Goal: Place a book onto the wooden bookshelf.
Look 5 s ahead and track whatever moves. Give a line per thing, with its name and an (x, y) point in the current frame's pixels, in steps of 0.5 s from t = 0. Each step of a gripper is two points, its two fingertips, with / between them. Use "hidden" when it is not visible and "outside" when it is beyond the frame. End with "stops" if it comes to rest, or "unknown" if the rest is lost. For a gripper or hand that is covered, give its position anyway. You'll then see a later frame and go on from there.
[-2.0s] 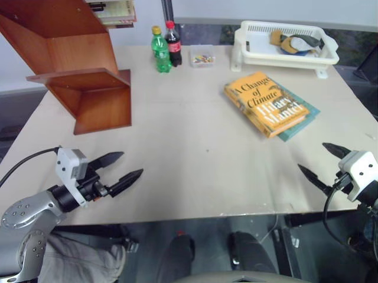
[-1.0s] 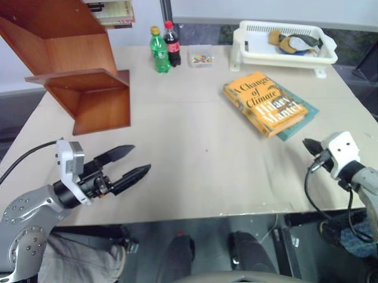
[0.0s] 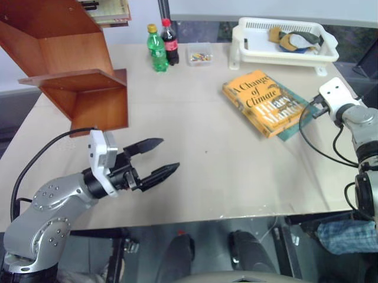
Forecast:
orange hardcover book: (264, 103) (260, 103) (258, 104) (258, 104) (256, 105) (254, 104) (253, 103) (253, 103) (253, 103) (251, 102) (251, 101)
left gripper: (164, 140)/(180, 163) (161, 141)/(178, 166) (171, 136)/(188, 156) (182, 129)/(199, 142) (189, 128)/(206, 137) (180, 130)/(197, 139) (175, 130)/(193, 140) (175, 129)/(192, 140) (174, 130)/(192, 140) (173, 131)/(191, 140) (180, 123)/(196, 130)
right gripper: (312, 101)/(315, 98) (295, 110)/(298, 107) (296, 118)/(307, 110) (300, 125)/(319, 112) (302, 131)/(324, 117) (282, 138)/(290, 133) (269, 144)/(273, 142) (270, 146)/(277, 142) (273, 143)/(277, 140) (266, 141)/(270, 140) (253, 146)/(260, 140)

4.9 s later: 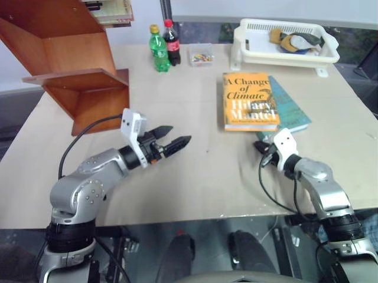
orange hardcover book: (250, 101) (253, 101) (255, 101) (256, 101) (266, 96) (264, 104) (265, 110) (265, 110) (264, 110) (263, 109) (259, 103)
left gripper: (173, 127)/(191, 136) (210, 110)/(216, 105) (225, 119)/(232, 107) (234, 122)/(239, 112) (245, 117)/(249, 109) (244, 125)/(248, 116) (241, 131)/(246, 122) (222, 124)/(233, 109) (234, 125)/(244, 112) (239, 124)/(245, 113) (238, 117)/(242, 108)
right gripper: (253, 144)/(257, 141) (252, 153)/(272, 132) (255, 147)/(281, 126) (258, 145)/(287, 125) (260, 143)/(289, 123) (278, 159)/(308, 140) (282, 160)/(313, 142) (257, 146)/(287, 126) (251, 137)/(282, 117) (253, 136)/(284, 117) (255, 134)/(286, 114)

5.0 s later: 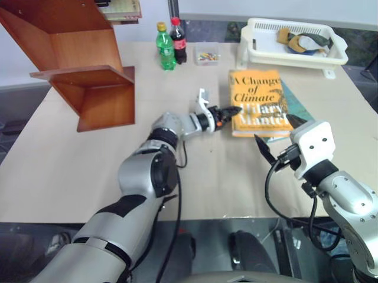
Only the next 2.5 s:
orange hardcover book: (259, 103) (190, 81) (120, 60) (75, 50) (69, 59) (70, 61)
left gripper: (238, 117)/(242, 108) (162, 87)/(164, 86) (87, 56)/(87, 63) (38, 44)/(39, 55) (41, 56)/(42, 66) (31, 89)/(25, 114)
right gripper: (255, 134)/(286, 114) (244, 130)/(270, 106) (234, 126)/(255, 98) (224, 112)/(243, 78) (222, 105)/(241, 70) (219, 110)/(237, 78)

